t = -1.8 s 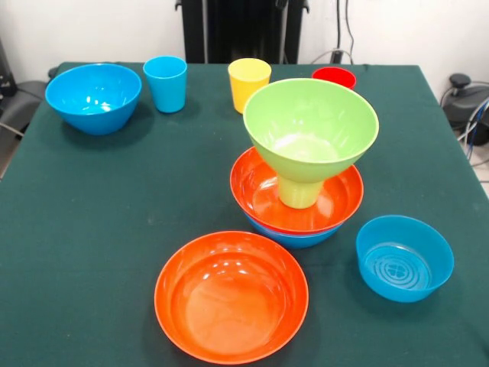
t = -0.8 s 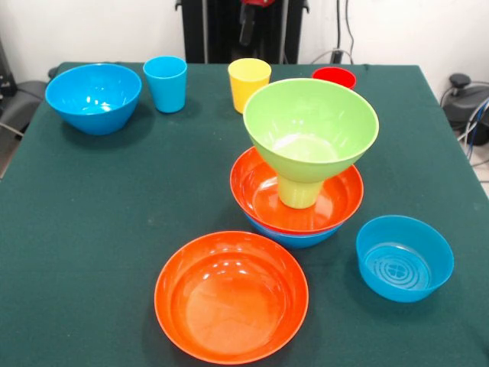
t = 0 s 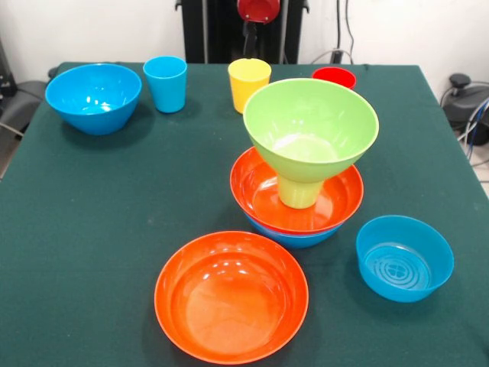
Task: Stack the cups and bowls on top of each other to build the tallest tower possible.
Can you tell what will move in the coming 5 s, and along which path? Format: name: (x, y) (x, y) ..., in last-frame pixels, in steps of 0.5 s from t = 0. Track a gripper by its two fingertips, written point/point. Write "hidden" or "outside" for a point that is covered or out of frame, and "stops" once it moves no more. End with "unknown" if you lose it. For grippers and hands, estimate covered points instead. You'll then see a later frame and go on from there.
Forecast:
robot gripper: (248, 57)/(247, 43) (249, 60)/(248, 45) (238, 67)/(236, 51) (228, 71)/(228, 56) (223, 82)/(223, 67) (228, 74)/(228, 60) (237, 67)/(236, 57) (247, 77)/(246, 68) (246, 85)/(245, 78) (247, 85)/(246, 77) (248, 81)/(248, 74)

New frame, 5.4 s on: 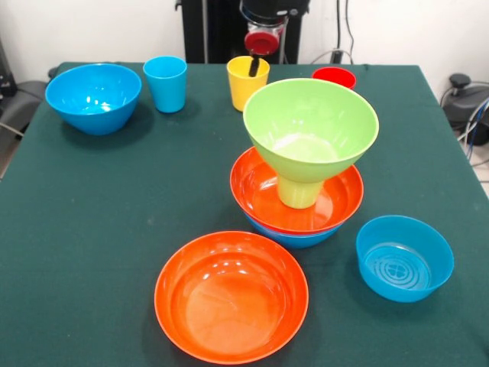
robot gripper: (252, 75)/(252, 68) (251, 67)/(251, 60) (247, 69)/(247, 62) (244, 72)/(244, 64) (254, 79)/(254, 72) (251, 84)/(250, 76) (249, 81)/(248, 74) (255, 75)/(255, 69) (265, 64)/(264, 57) (266, 56)/(265, 48) (264, 54)/(262, 47)

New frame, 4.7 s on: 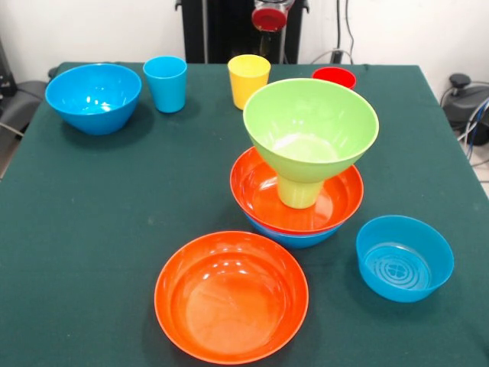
yellow cup: (249, 82) (249, 82) (249, 82) (249, 82) (249, 82) (249, 82) (248, 80) (246, 73) (254, 69) (260, 71) (267, 71)
robot gripper: (264, 54)/(262, 47) (264, 54)/(262, 47) (261, 53)/(260, 44) (255, 47)/(254, 37) (239, 53)/(238, 43) (238, 63)/(237, 55) (245, 65)/(245, 58) (252, 60)/(251, 55) (254, 58)/(253, 53) (252, 55)/(251, 49) (250, 53)/(249, 47)

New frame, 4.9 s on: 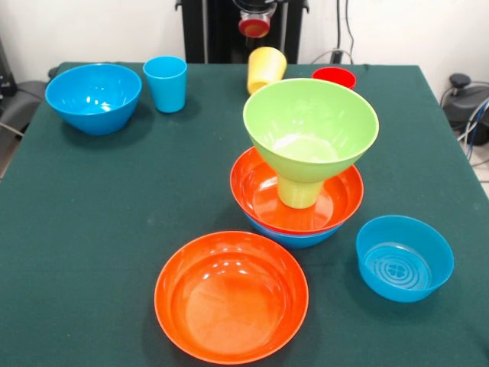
robot gripper: (251, 54)/(251, 48) (247, 51)/(246, 45) (239, 46)/(239, 40) (217, 59)/(218, 52) (195, 78)/(196, 70) (194, 81)/(194, 72) (206, 77)/(206, 69) (214, 77)/(213, 64) (211, 73)/(210, 58) (203, 73)/(203, 59) (182, 80)/(181, 65)

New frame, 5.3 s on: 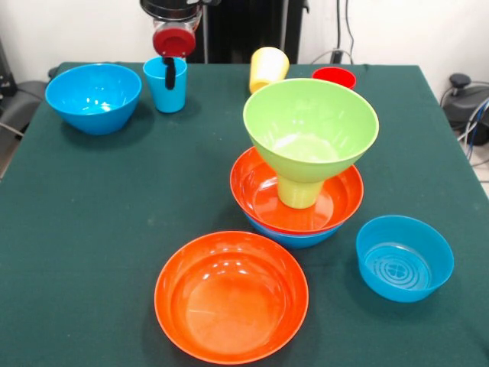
robot gripper: (170, 88)/(168, 71) (176, 96)/(174, 79) (178, 108)/(176, 92) (176, 112)/(175, 101) (176, 112)/(175, 104) (180, 116)/(179, 106) (179, 119)/(178, 106) (167, 101)/(165, 86) (164, 74)/(160, 55) (170, 64)/(165, 43) (172, 67)/(168, 47)

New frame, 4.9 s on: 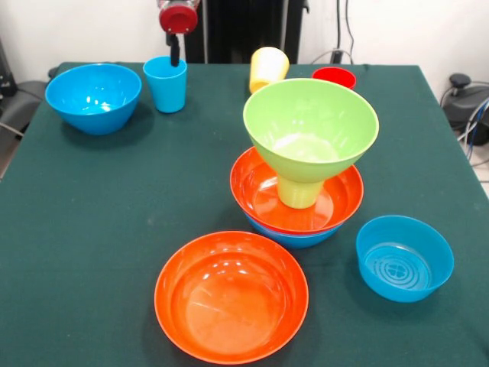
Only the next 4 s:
blue cup: (167, 83) (167, 83) (167, 83) (167, 83) (169, 83) (173, 81) (173, 81) (176, 86) (175, 87)
robot gripper: (175, 65)/(170, 45) (171, 70)/(167, 50) (174, 74)/(169, 55) (178, 81)/(173, 62) (182, 90)/(176, 71) (189, 95)/(182, 76) (190, 96)/(183, 76) (188, 89)/(186, 80) (187, 87)/(186, 81)

